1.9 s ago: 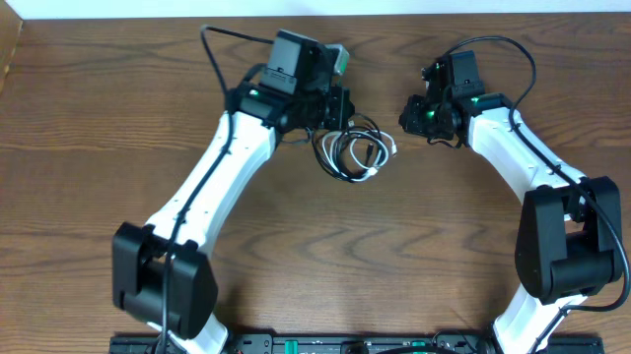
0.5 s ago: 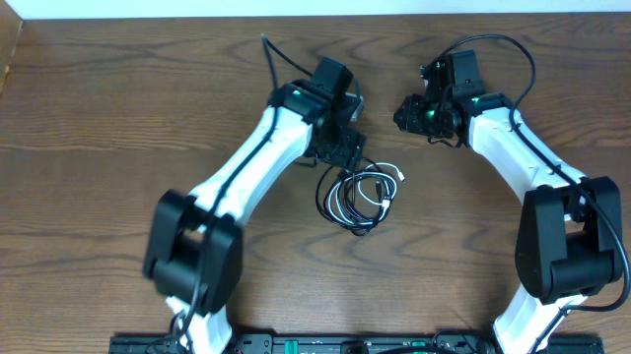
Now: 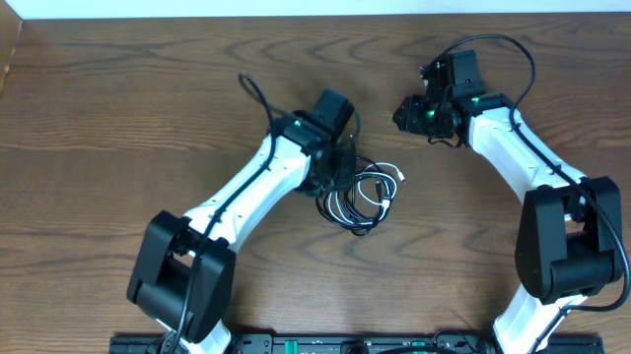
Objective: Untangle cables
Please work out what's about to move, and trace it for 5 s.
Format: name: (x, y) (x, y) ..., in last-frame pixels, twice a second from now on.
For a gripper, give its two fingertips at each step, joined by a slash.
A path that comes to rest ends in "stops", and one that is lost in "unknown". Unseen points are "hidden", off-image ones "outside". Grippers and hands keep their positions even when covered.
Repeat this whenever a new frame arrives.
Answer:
white cable: (364, 195) (364, 195) (369, 192) (374, 189) (361, 170) (349, 150) (339, 132) (333, 117) (328, 104) stops
black cable: (355, 199) (355, 199) (360, 195) (366, 191) (353, 172) (341, 154) (332, 137) (330, 124) (328, 113) stops
black USB cable: (357, 200) (357, 200) (362, 195) (368, 191) (355, 172) (343, 154) (334, 137) (333, 124) (331, 114) stops
robot's left gripper: (330, 188)/(346, 186) (324, 204)/(346, 194) (327, 208)/(348, 198) (342, 198)/(357, 189) (358, 183)/(366, 178) (357, 168)/(358, 167) (327, 136)/(327, 134) (337, 106)/(336, 105) (327, 83)/(326, 82) stops
robot's right gripper: (395, 117)/(412, 121) (395, 119)/(413, 123) (395, 119)/(413, 123) (395, 119)/(413, 123) (395, 119)/(413, 123) (381, 122)/(399, 124) (381, 103)/(398, 104) (364, 120)/(381, 120) (368, 120)/(387, 121) (346, 113)/(362, 114) (340, 108)/(352, 110)

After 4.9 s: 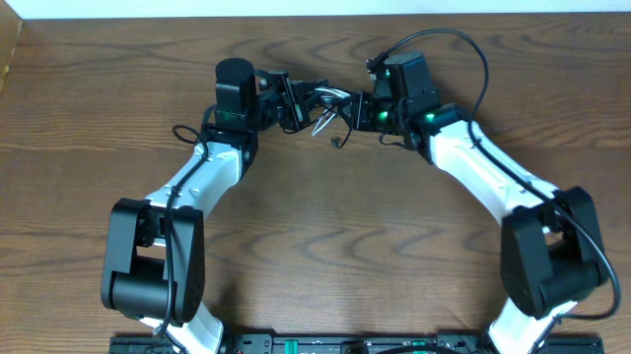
white cable: (327, 104) (337, 107) (353, 103) (361, 112) (352, 132) (376, 135) (403, 133) (384, 137) (374, 149) (384, 151) (385, 147)
black cable: (326, 113) (335, 117) (348, 127) (373, 140) (379, 155) (383, 158) (390, 158) (387, 165) (380, 169) stops
black USB cable: (332, 114) (341, 118) (372, 113) (398, 116) (396, 129) (405, 137) (416, 141) (402, 144) (390, 148) stops
robot's left gripper: (326, 83)/(326, 81) (326, 83)/(325, 81) (308, 81)/(308, 79) (316, 109)/(317, 109) (311, 133)/(312, 132) (302, 148)/(304, 148) (307, 136)/(326, 134) (332, 116)/(356, 112) (355, 138)/(376, 128) (372, 136)/(391, 122) (378, 146)/(396, 130)
robot's right gripper: (340, 109)/(352, 110) (357, 108)/(357, 108) (423, 103)/(423, 103) (487, 97)/(487, 97) (480, 102)/(480, 102) (455, 108)/(455, 108) (453, 107)/(453, 107) (418, 117)/(418, 117) (411, 115)/(411, 115) (405, 118)/(405, 118) (405, 117)/(405, 117)

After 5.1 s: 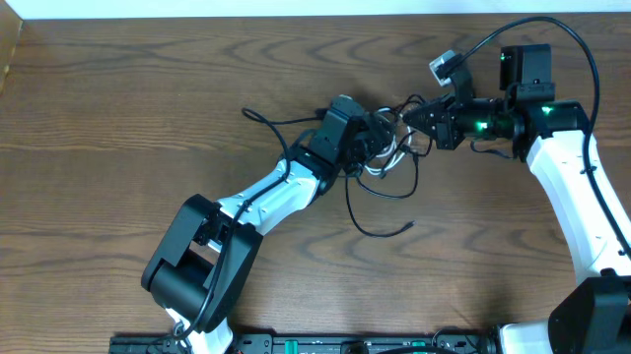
white cable: (385, 146) (378, 136) (376, 130) (379, 128) (384, 143) (387, 146) (382, 146) (367, 140) (351, 134) (345, 130) (352, 129)
black cable: (384, 169) (380, 158) (378, 156) (377, 154) (381, 167) (381, 168) (379, 169) (372, 165) (364, 160) (360, 155) (360, 148)
black USB cable: (393, 148) (389, 141) (388, 139) (388, 137) (392, 148) (392, 148) (389, 151) (378, 154) (367, 157) (360, 156) (360, 147)
robot's left gripper: (374, 144)/(393, 127) (373, 137)/(388, 125) (366, 135)/(385, 121) (359, 132)/(379, 119) (345, 124)/(365, 113) (372, 143)/(388, 128) (377, 125)/(378, 124) (356, 103)/(357, 102) (362, 117)/(363, 117) (349, 114)/(350, 114) (350, 115)/(351, 115)
robot's right gripper: (404, 118)/(404, 118) (404, 119)/(404, 119) (404, 119)/(404, 119) (405, 119)/(405, 119) (406, 119)/(406, 119) (406, 119)/(406, 119) (407, 120)/(407, 120) (438, 113)/(458, 114) (405, 100)/(427, 92) (375, 120)/(388, 108) (363, 112)/(384, 109)

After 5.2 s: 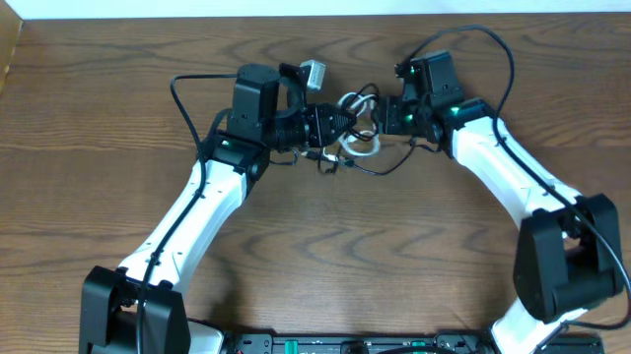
white cable: (355, 129) (379, 102) (403, 110) (377, 127) (376, 128) (373, 130) (373, 127) (379, 142) (381, 158) (367, 156) (359, 136)
black cable: (360, 146) (363, 103) (340, 111) (310, 130) (318, 137) (318, 145) (317, 147) (312, 149) (308, 152) (314, 144) (325, 96)
black USB cable: (360, 144) (369, 105) (361, 112) (339, 133) (344, 137) (341, 141) (339, 142) (338, 152) (337, 162) (340, 152) (340, 108)
robot's left gripper: (354, 117)/(355, 117) (320, 81)/(321, 81) (282, 92)/(283, 91) (244, 122)/(245, 121) (267, 135)/(269, 134) (256, 151)/(258, 150) (256, 155)/(258, 154) (257, 155)/(258, 154) (237, 161)/(238, 160) (256, 134)/(257, 134) (283, 50)/(285, 50)
robot's right gripper: (376, 115)/(399, 117) (415, 119)/(438, 126) (445, 129)/(469, 138) (458, 128)/(486, 134) (385, 125)/(410, 112) (369, 134)/(389, 116) (382, 119)/(383, 118) (443, 54)/(443, 54) (571, 31)/(571, 31) (482, 61)/(496, 61) (420, 90)/(434, 86)

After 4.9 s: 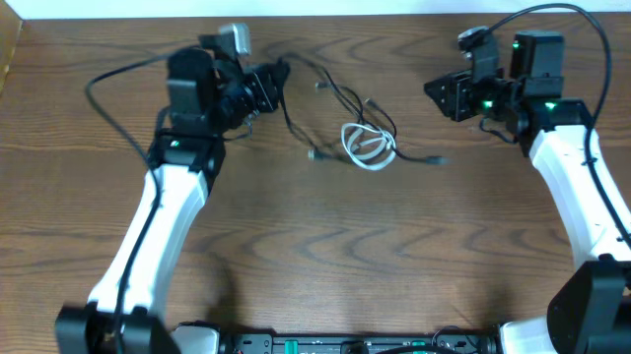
white cable: (368, 146) (317, 128) (305, 127) (307, 129) (302, 132) (298, 132) (288, 131) (285, 133) (297, 129) (284, 130) (283, 127)
black cable: (332, 108) (299, 87) (290, 86) (290, 87) (279, 88) (265, 86) (262, 89) (261, 90) (257, 92) (259, 126) (257, 147)
black USB cable: (349, 122) (304, 97) (290, 95) (291, 94) (283, 94) (272, 93) (269, 95) (268, 97) (266, 96) (264, 122) (260, 138)
robot's left gripper: (285, 66)/(287, 66) (274, 34)/(275, 34) (270, 28)/(271, 28) (270, 29)/(271, 29) (257, 17)/(258, 17) (219, 10)/(219, 9) (223, 13)/(223, 12) (223, 15)/(224, 13) (213, 21)/(213, 19) (220, 42)/(221, 39) (213, 89)/(214, 87)
robot's right gripper: (425, 87)/(440, 83) (395, 99)/(408, 94) (341, 104)/(359, 105) (317, 115)/(336, 126) (314, 143)/(320, 146) (318, 126)/(331, 129) (317, 108)/(335, 115) (293, 145)/(302, 148) (367, 127)/(367, 127) (355, 110)/(371, 110) (293, 124)/(315, 122)

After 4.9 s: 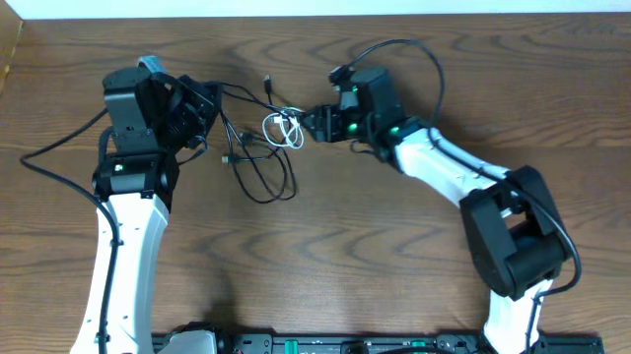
white cable: (284, 128) (281, 125) (278, 121) (284, 118) (316, 109) (361, 113) (394, 114) (415, 111) (405, 95) (407, 113) (411, 130)
black cable: (256, 146) (258, 155) (261, 160) (268, 163) (273, 170) (283, 161) (323, 154) (352, 148) stops
black USB cable: (260, 137) (260, 143) (262, 146) (267, 149) (276, 158) (310, 159) (354, 155) (384, 151) (375, 146) (379, 147) (385, 149)
robot's left gripper: (218, 87)/(218, 85) (197, 115)/(198, 114) (201, 131)/(203, 130) (208, 151)/(209, 149) (214, 164)/(215, 162) (210, 170)/(217, 160) (213, 159)/(222, 150) (269, 137)/(288, 128) (270, 138)/(298, 125) stops
robot's right gripper: (300, 119)/(322, 117) (292, 126)/(313, 126) (278, 135)/(297, 131) (289, 123)/(289, 123) (346, 72)/(346, 72) (423, 78)/(423, 78) (470, 84)/(470, 84) (383, 86)/(383, 86) (398, 29)/(398, 29) (418, 83)/(425, 83) (418, 104)/(453, 105)

